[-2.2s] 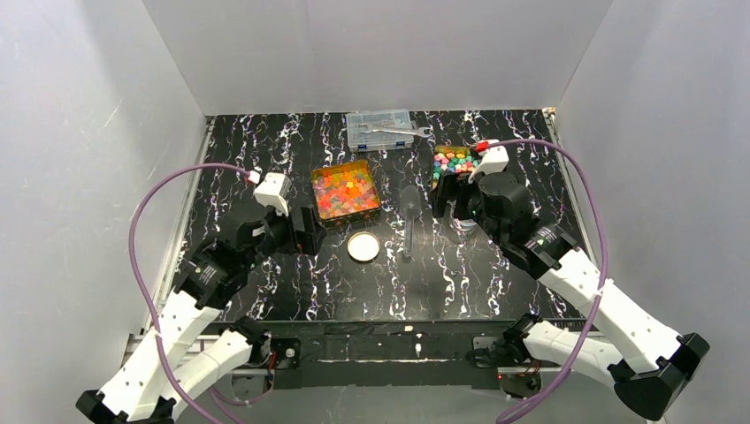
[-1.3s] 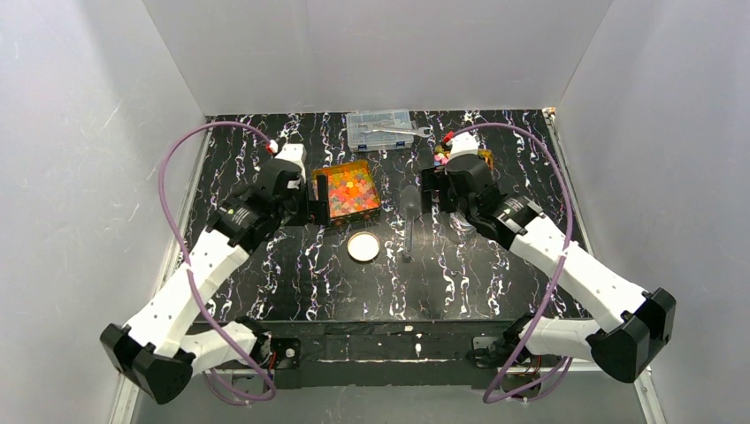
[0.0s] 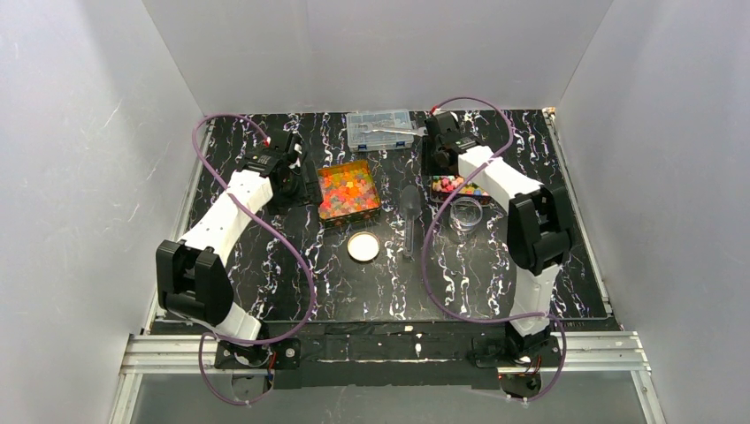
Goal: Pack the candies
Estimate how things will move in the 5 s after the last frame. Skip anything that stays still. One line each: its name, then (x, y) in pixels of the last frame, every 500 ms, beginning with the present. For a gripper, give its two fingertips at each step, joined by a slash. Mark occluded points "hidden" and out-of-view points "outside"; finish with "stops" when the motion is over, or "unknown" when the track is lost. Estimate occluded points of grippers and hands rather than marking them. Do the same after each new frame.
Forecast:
tin of multicoloured round candies: (462, 175) (462, 175) (459, 175) (442, 177) (431, 179) stops
clear plastic scoop: (409, 217) (409, 217) (409, 217) (406, 216) (398, 224) (397, 226) (397, 226) (397, 226) (397, 226) (397, 226) (409, 233)
robot's right gripper: (427, 169)/(443, 170) (428, 166)/(438, 167) (432, 172)/(432, 172) (417, 175)/(417, 175) (402, 181)/(402, 181) (390, 188)/(405, 187) (404, 206)/(418, 204) (406, 232)/(417, 230) (404, 241)/(413, 239) (409, 248)/(416, 246) (416, 257)/(417, 257)

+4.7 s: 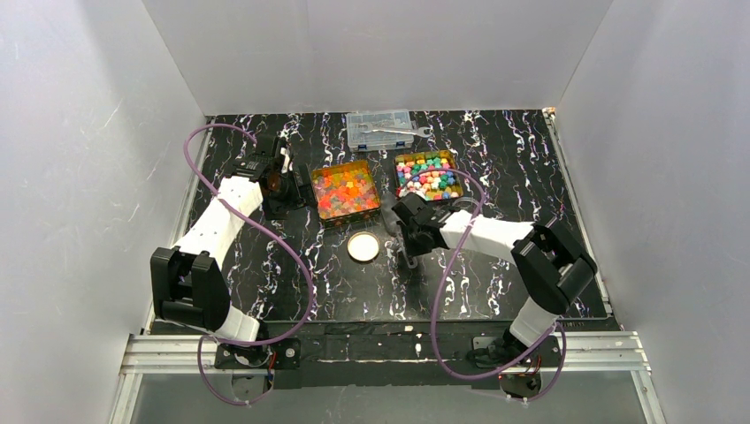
clear plastic scoop: (397, 227) (420, 238) (439, 255) (448, 264) stops
clear round jar: (465, 217) (465, 217) (465, 217) (465, 217) (465, 217) (465, 217) (465, 217) (465, 217) (465, 217) (459, 216) (444, 214)
robot's right gripper: (413, 251)/(414, 251) (430, 270)/(431, 270) (455, 287)/(456, 287) (457, 295)/(464, 295) (444, 258)/(462, 257) (440, 216)/(459, 214) (447, 206)/(462, 206) (447, 210)/(456, 209) (452, 212)/(452, 212) (449, 203)/(450, 203) (422, 212)/(423, 212)

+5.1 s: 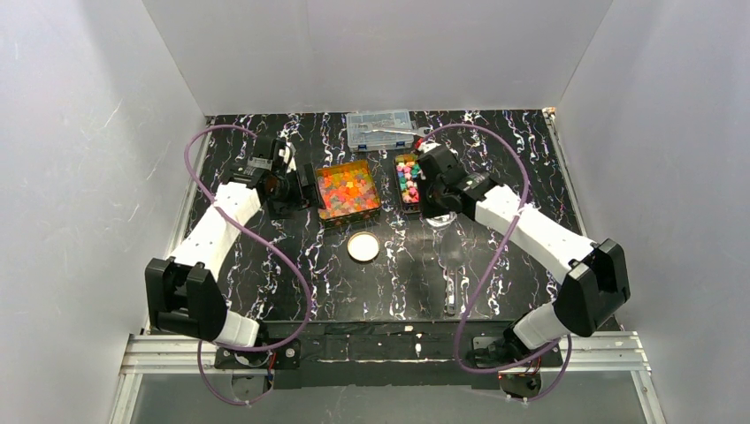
clear round jar: (441, 213) (419, 246) (398, 273) (393, 281) stops
robot's left gripper: (299, 213)/(325, 207) (303, 219)/(331, 218) (290, 236)/(320, 239) (286, 242)/(317, 245) stops
robot's right gripper: (424, 211)/(425, 211) (403, 251)/(404, 251) (382, 279)/(383, 278) (378, 286)/(379, 286) (376, 288)/(386, 283) (367, 241)/(381, 235) (379, 210)/(397, 204) (375, 199)/(406, 192) stops

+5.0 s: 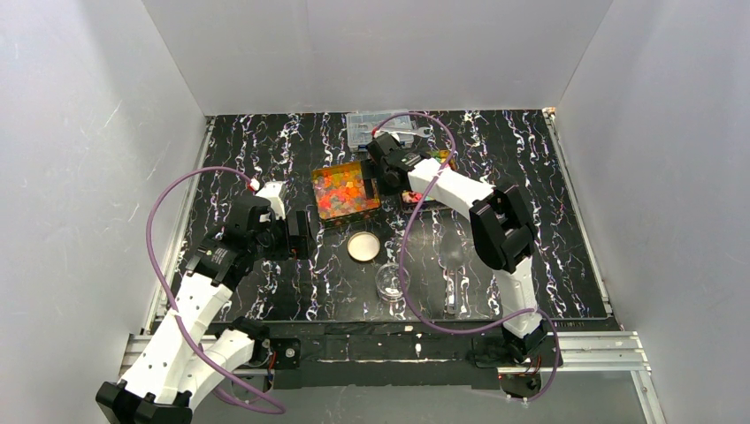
tin of orange gummy candies: (346, 192) (348, 191) (353, 193) (358, 199) (360, 211) stops
tin of multicoloured round candies: (429, 180) (425, 181) (420, 183) (419, 187) (422, 199) stops
robot's right gripper: (373, 193)/(403, 187) (378, 194)/(397, 191) (387, 199)/(392, 198) (395, 206)/(396, 206) (395, 221)/(396, 221) (389, 220)/(405, 217) (409, 222)/(436, 219) (433, 255)/(463, 253) (441, 285)/(470, 285) (443, 289)/(462, 289) (449, 291)/(459, 291)

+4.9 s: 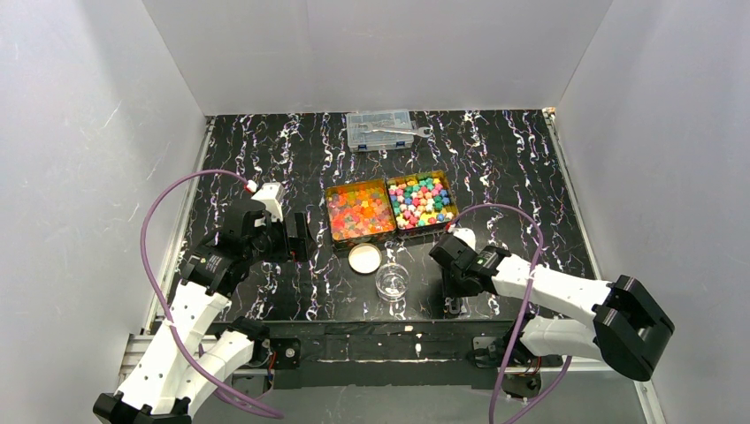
clear plastic scoop: (451, 267) (433, 261) (401, 251) (379, 244) (373, 242) (370, 242) (369, 244) (368, 247) (371, 247) (372, 243) (348, 266)
robot's left gripper: (285, 242)/(317, 245) (290, 243)/(321, 248) (305, 245)/(332, 254) (323, 241)/(339, 261) (328, 230)/(340, 262) (332, 215)/(343, 251) (334, 209)/(343, 242) (335, 213)/(341, 239) (341, 222)/(342, 228) (341, 226)/(341, 229) (334, 232)/(334, 234)
robot's right gripper: (447, 291)/(459, 291) (449, 286)/(459, 286) (432, 273)/(442, 272) (408, 270)/(416, 268) (403, 268)/(409, 265) (406, 269)/(410, 265) (407, 272)/(410, 268) (408, 273)/(411, 270) (409, 274)/(412, 271) (413, 275)/(415, 271) (413, 259)/(429, 242)

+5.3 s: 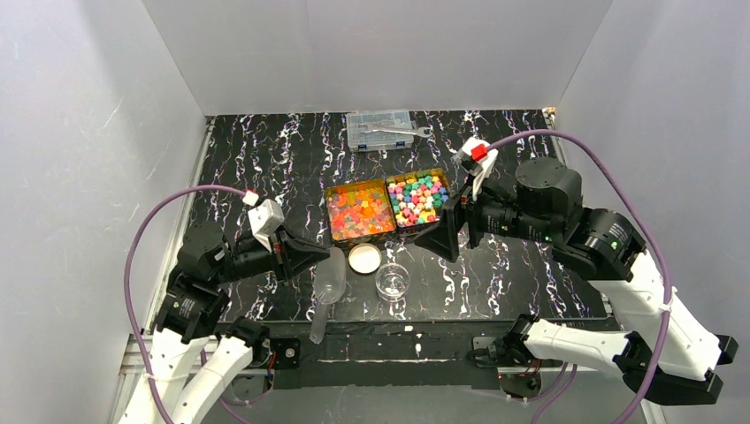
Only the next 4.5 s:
clear plastic scoop: (327, 288) (331, 290) (330, 285) (329, 280) (328, 275) (330, 275) (331, 274) (344, 267) (366, 265) (370, 283)
robot's left gripper: (329, 251)/(329, 251) (329, 248)/(329, 248) (315, 238)/(315, 238) (307, 240)/(307, 240) (303, 244)/(303, 244) (303, 248)/(303, 248) (303, 251)/(303, 251) (293, 259)/(317, 249) (310, 259)/(333, 258) (329, 276)/(340, 278)
robot's right gripper: (414, 239)/(435, 212) (398, 257)/(417, 235) (375, 280)/(394, 257) (340, 296)/(365, 268) (327, 296)/(355, 269) (328, 294)/(350, 274) (337, 286)/(346, 278) (358, 281)/(368, 272) (387, 285)/(395, 273) (389, 301)/(393, 287)

